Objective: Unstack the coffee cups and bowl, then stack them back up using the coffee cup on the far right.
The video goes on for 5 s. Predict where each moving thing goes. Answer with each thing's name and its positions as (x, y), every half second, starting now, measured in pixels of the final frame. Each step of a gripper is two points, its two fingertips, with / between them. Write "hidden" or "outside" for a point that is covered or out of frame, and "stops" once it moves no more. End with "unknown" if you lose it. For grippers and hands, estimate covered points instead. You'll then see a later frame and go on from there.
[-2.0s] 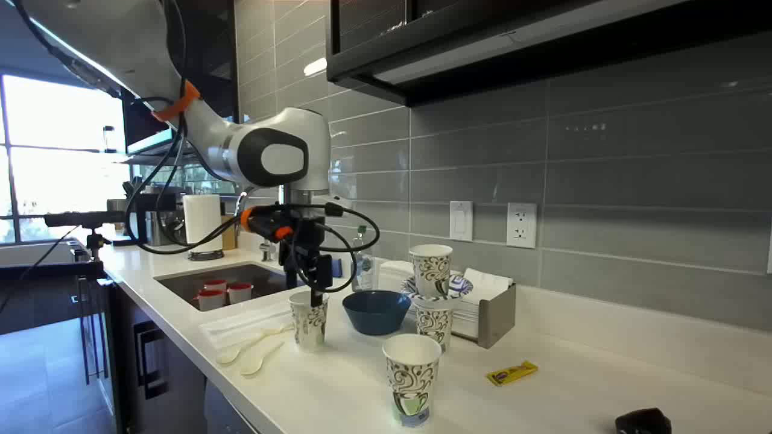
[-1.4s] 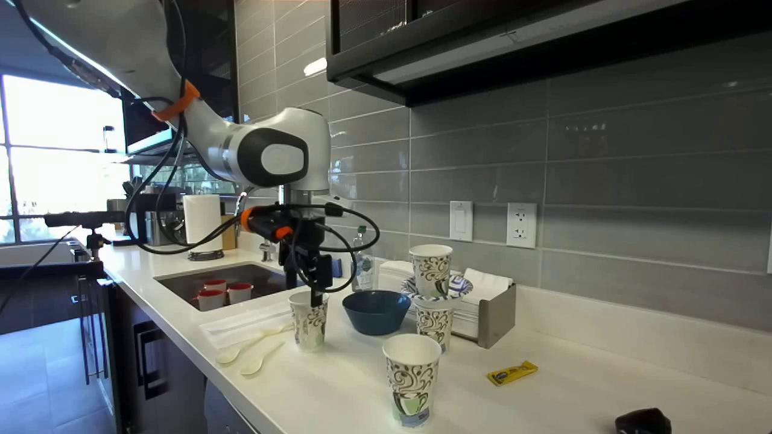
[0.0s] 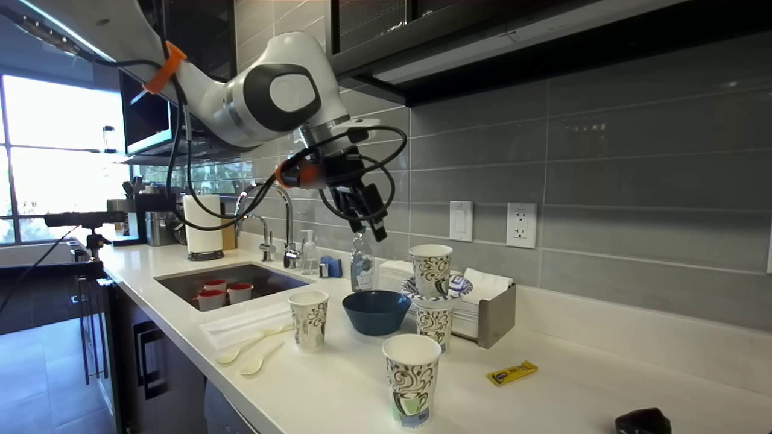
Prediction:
patterned paper coffee cup: (431, 271) (431, 271) (431, 271) (431, 271) (431, 271) (431, 271) (429, 272) (428, 269) (434, 258) (420, 242) (390, 250)
gripper: (381, 239)/(360, 231) (381, 239)/(360, 231) (392, 235)/(371, 227) (420, 237)/(399, 229) (443, 247)/(422, 239) (443, 264)/(423, 254) (441, 268)/(431, 262) (437, 262)/(436, 261) (441, 248)/(440, 247) (436, 212)/(435, 212) (393, 231)/(392, 231)

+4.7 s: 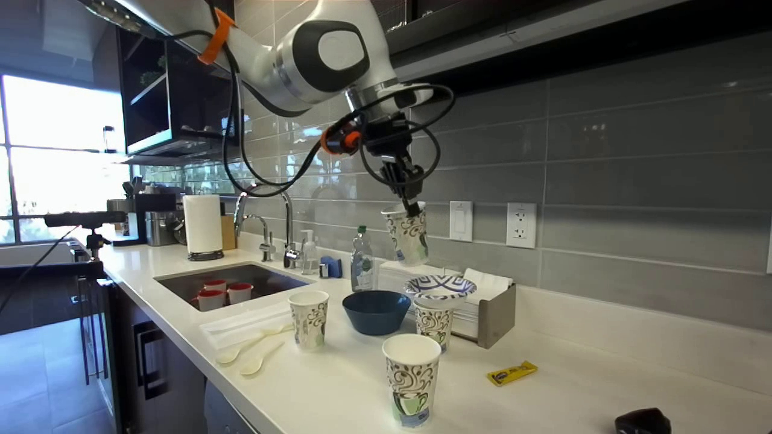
patterned paper coffee cup: (407, 234) (375, 265) (343, 295) (323, 319) (324, 329) (328, 339) stops
gripper: (416, 215)/(415, 215) (385, 239)/(384, 238) (371, 261)/(370, 260) (334, 306)/(333, 306) (338, 316)/(337, 315) (340, 321)/(339, 320) (347, 325)/(333, 315) (360, 299)/(333, 283) (363, 301)/(337, 285) (404, 285)/(379, 270) (427, 288)/(405, 274)

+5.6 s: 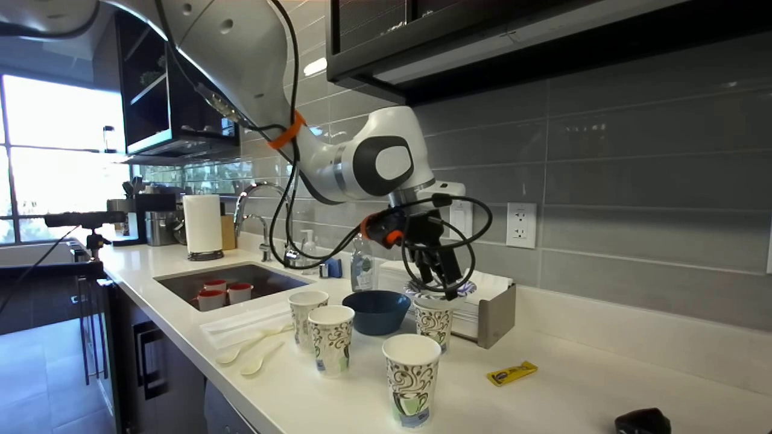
blue and white paper bowl: (439, 291) (440, 289) (442, 288) (450, 286) (470, 285) (484, 291) (500, 319) (515, 347) (523, 371) (526, 384) (527, 386)
gripper: (451, 298)/(429, 283) (455, 302)/(441, 292) (457, 297)/(455, 296) (463, 288)/(462, 287) (494, 279)/(493, 279) (501, 282)/(501, 282) (524, 314)/(523, 314) (544, 361)/(544, 360) (544, 390)/(542, 386) (563, 387)/(546, 357) (590, 392)/(548, 346)

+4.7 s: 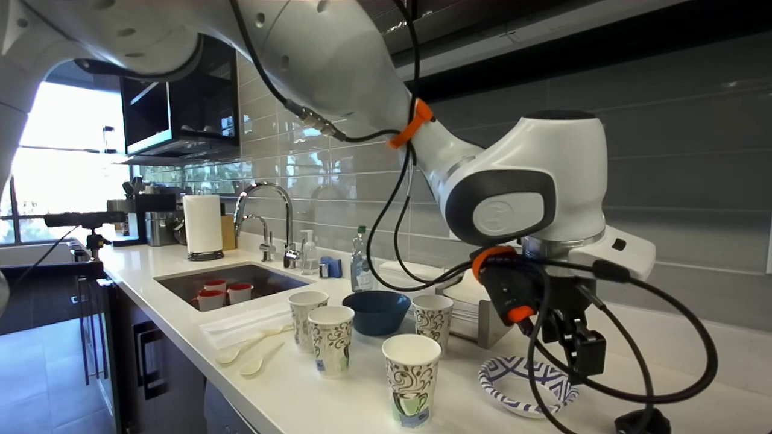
gripper: (575, 383)/(551, 345) (589, 395)/(545, 349) (580, 400)/(535, 354) (533, 399)/(483, 353) (500, 393)/(449, 350) (498, 396)/(447, 353) (458, 404)/(411, 363) (450, 400)/(404, 360) (454, 395)/(412, 360) (440, 389)/(422, 373) (435, 364)/(434, 363)

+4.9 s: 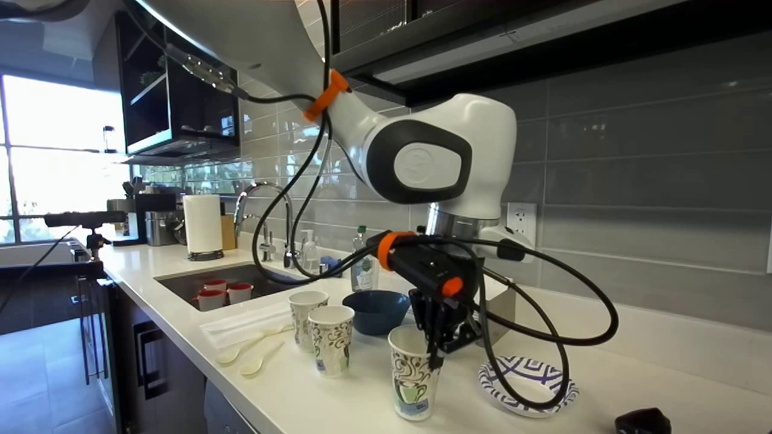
patterned paper coffee cup: (415, 371) (419, 333) (414, 300) (410, 293) (400, 273) (400, 260) (409, 257) (418, 265) (423, 270) (423, 274) (429, 307)
gripper: (434, 368)/(433, 367) (439, 327)/(438, 327) (433, 292)/(432, 292) (433, 293)/(432, 292) (424, 271)/(422, 271) (409, 245)/(408, 245) (432, 249)/(431, 249) (439, 259)/(438, 259) (440, 261)/(439, 261) (440, 265)/(438, 264) (444, 268)/(436, 266)

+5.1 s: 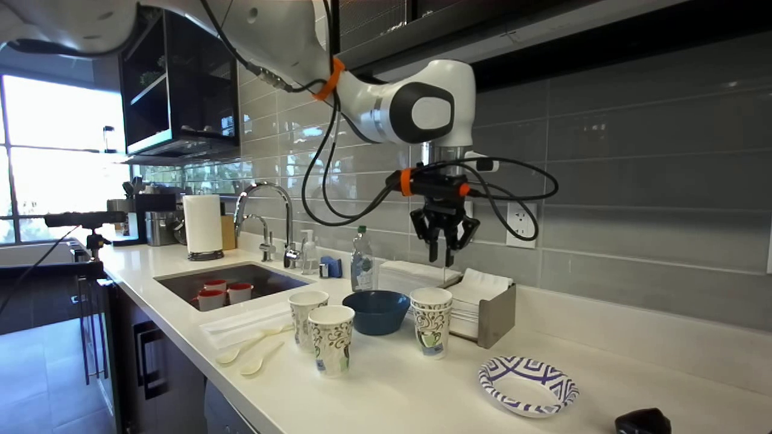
blue and white paper bowl: (527, 386) (527, 386) (527, 386) (527, 386) (527, 386) (527, 386) (527, 386) (528, 384) (528, 382) (506, 352) (475, 312)
gripper: (449, 266)/(434, 262) (455, 261)/(431, 255) (512, 278)/(473, 265) (560, 341)/(512, 318) (567, 383)/(514, 357) (578, 408)/(523, 379) (573, 414)/(537, 394) (566, 405)/(559, 401) (570, 398)/(568, 397) (547, 340)/(546, 340) (507, 292)/(506, 291)

